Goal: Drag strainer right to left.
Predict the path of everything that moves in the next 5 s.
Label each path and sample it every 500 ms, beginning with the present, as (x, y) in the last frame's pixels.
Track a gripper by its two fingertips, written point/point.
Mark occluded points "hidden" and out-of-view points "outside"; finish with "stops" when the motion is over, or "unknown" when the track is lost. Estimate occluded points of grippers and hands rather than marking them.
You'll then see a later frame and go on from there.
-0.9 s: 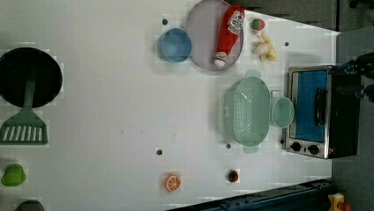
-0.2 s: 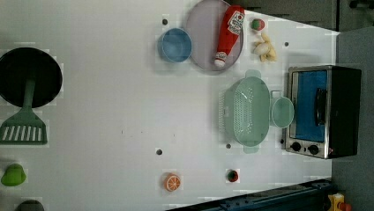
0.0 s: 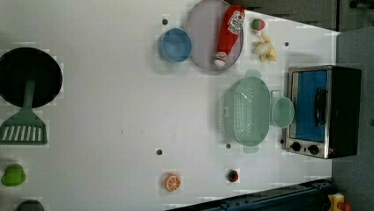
green oval strainer: (246, 111) (246, 111) (246, 112) (246, 114) (244, 114) (234, 110) (220, 111) (207, 110) (188, 105) (173, 102) (147, 111)
black robot gripper: outside (268, 121)/(280, 143) (255, 115)/(264, 138) (244, 111)/(248, 135) (233, 108)/(234, 132) (224, 109)/(225, 129) (209, 108)/(209, 129) (195, 102)/(194, 127) (175, 96)/(175, 123) (157, 90)/(157, 117) (125, 98)/(125, 128)

